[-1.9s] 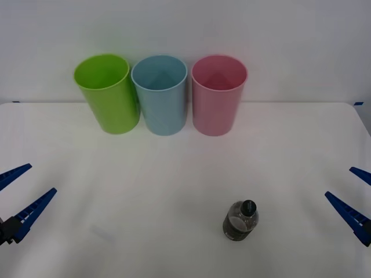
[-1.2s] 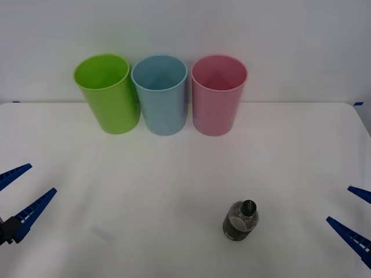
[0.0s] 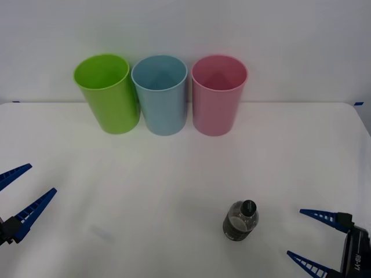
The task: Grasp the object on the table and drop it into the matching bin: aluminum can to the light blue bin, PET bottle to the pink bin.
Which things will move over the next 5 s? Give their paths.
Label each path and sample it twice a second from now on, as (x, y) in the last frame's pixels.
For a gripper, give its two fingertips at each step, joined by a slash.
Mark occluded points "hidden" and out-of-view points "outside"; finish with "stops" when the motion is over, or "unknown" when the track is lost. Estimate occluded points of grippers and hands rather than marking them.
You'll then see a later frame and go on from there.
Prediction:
PET bottle with black cap: (241, 221) (241, 221) (241, 221) (241, 221) (241, 220) (241, 218) (246, 201) (251, 184) (260, 157) (271, 114) (271, 74)
robot's right gripper: (291, 250)/(303, 212) (267, 247)/(279, 210) (245, 243)/(257, 207) (228, 238)/(241, 203) (220, 234)/(235, 200) (224, 222)/(231, 207) (229, 213)/(233, 204) (232, 191)/(237, 182) (241, 154)/(247, 147) (251, 109)/(258, 104) (251, 69)/(258, 65)

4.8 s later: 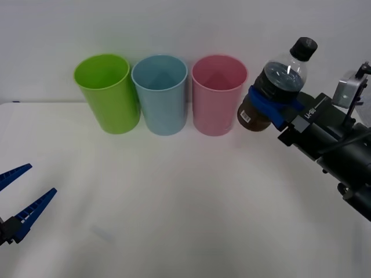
PET bottle with black cap: (275, 87) (264, 55) (250, 37) (237, 27) (232, 29) (223, 56) (212, 103) stops
robot's right gripper: (253, 83)/(260, 78) (244, 51)/(252, 48) (234, 33)/(241, 32) (224, 21)/(232, 20) (219, 24)/(227, 24) (208, 29)/(238, 25) (217, 38)/(249, 32) (230, 63)/(261, 51) (249, 107)/(278, 91) (266, 145)/(295, 122) (291, 187)/(319, 158)

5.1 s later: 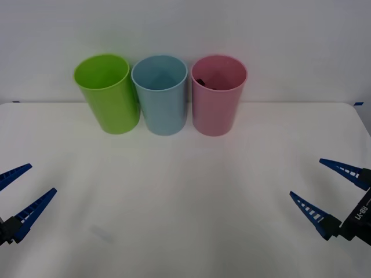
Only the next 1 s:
robot's right gripper: (294, 192)/(322, 162) (315, 220)/(339, 189) (322, 234)/(345, 202)

